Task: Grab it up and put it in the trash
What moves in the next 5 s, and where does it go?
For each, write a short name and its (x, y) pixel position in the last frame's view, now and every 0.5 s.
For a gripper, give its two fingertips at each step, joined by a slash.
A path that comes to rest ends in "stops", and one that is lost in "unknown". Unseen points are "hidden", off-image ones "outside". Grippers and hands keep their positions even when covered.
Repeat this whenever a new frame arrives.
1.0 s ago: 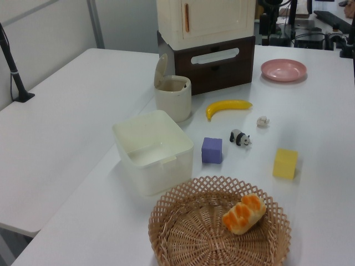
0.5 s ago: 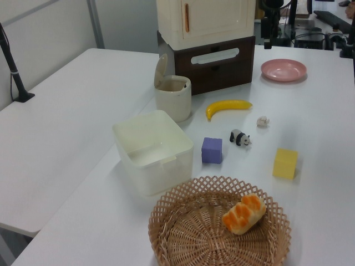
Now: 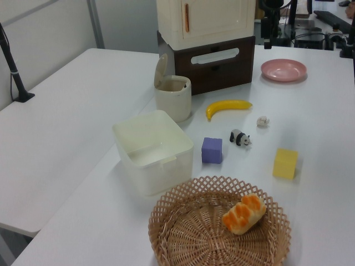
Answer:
crumpled white paper ball: (263, 121) (263, 121) (263, 121) (263, 121) (263, 121) (263, 121) (263, 121) (262, 120) (257, 113) (253, 91) (237, 70)
gripper: (275, 38)/(268, 49) (275, 38)/(268, 49) (274, 39)/(269, 51) (275, 48)/(270, 59) (271, 70)/(268, 82) (272, 94)/(270, 107) (269, 109)/(269, 121) (265, 119)/(265, 124) (263, 118)/(263, 120) (255, 92)/(255, 93) (243, 69)/(242, 71)

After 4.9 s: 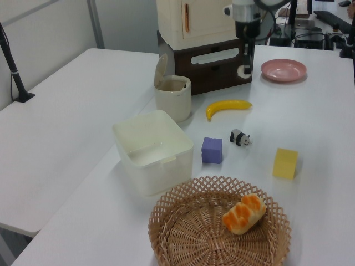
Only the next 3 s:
crumpled white paper ball: (244, 71) (210, 62) (186, 66) hidden hidden hidden hidden
gripper: (249, 73)/(248, 74) (212, 64)/(212, 65) (188, 67)/(187, 68) (183, 72)/(176, 79) (201, 57)/(188, 67) (251, 41)/(239, 54) (262, 43)/(252, 55)

